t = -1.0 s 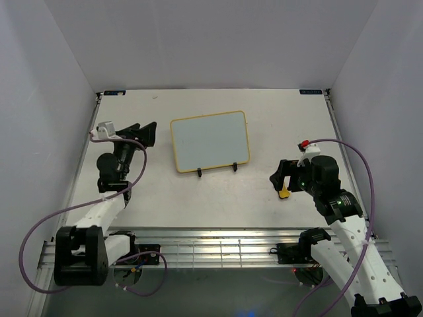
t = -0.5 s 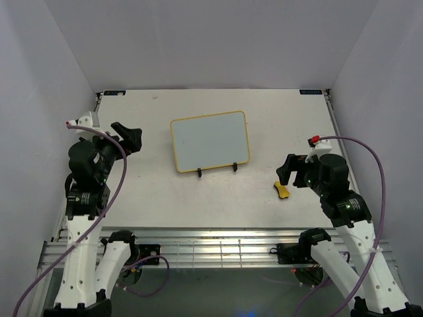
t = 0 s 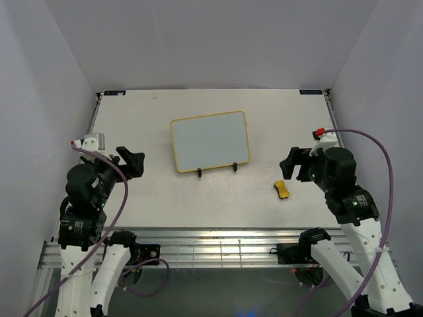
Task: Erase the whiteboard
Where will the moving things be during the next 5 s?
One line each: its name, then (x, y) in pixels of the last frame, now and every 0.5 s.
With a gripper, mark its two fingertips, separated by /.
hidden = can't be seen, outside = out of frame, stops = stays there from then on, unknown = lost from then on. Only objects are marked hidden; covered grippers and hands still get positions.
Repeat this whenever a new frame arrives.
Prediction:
yellow bone-shaped eraser: (282, 190) (282, 190) (282, 190) (279, 189) (232, 163) hidden hidden hidden hidden (280, 178) (273, 182)
robot's left gripper: (119, 156)/(142, 152) (119, 171)/(140, 165) stops
robot's right gripper: (282, 162)/(304, 161) (274, 172)/(295, 173) (274, 187)/(289, 187) (277, 189)/(284, 189) (239, 171)/(246, 169) (179, 142)/(185, 138) (180, 142)/(185, 138) (191, 138)/(196, 134) (203, 143)/(208, 139) (272, 169)/(278, 168) (273, 182)/(287, 182)

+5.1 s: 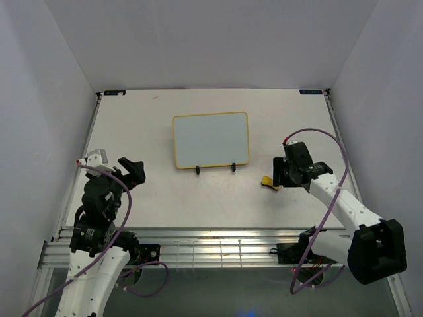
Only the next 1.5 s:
robot's left gripper: (120, 169)/(141, 162) (104, 159)/(129, 154) (101, 168)/(128, 165) (102, 170)/(128, 167)
robot's right gripper: (275, 182)/(289, 182) (292, 160)/(316, 161) (308, 170)/(335, 171) (307, 170)/(334, 171)

